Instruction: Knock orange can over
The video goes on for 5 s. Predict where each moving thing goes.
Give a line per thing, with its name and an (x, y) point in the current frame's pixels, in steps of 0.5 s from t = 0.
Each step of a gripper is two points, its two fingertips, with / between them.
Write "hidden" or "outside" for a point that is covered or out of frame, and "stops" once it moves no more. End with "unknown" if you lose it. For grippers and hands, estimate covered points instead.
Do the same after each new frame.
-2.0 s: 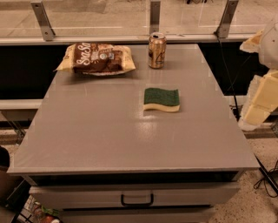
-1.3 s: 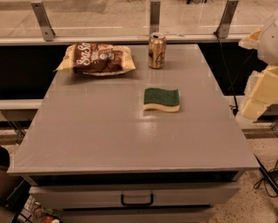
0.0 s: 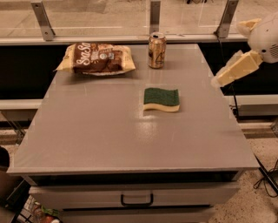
robot gripper: (214, 83)/(238, 26) (202, 74)/(227, 28) (190, 66)/(215, 30) (186, 61)/(210, 28) (177, 62)/(200, 32) (166, 65)/(188, 36) (159, 66)/(182, 38) (156, 65)/(177, 38) (153, 62)/(171, 38) (150, 59)/(166, 39) (149, 57)/(161, 41)

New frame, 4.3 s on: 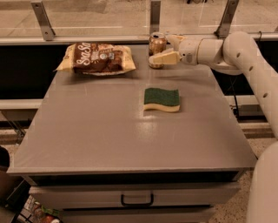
orange soda can: (157, 51) (156, 51) (154, 51) (154, 51) (157, 49) (166, 45) (172, 44) (177, 48) (182, 56) (175, 64) (169, 72)
robot gripper: (150, 60)/(168, 38) (149, 58)/(163, 40) (148, 56)/(158, 42) (148, 53)/(155, 43) (152, 52)/(156, 42) (159, 49)/(164, 39) (165, 49)/(169, 39) (171, 54)/(173, 43) (175, 62)/(178, 51) (170, 71)/(172, 59) (164, 80)/(167, 68)

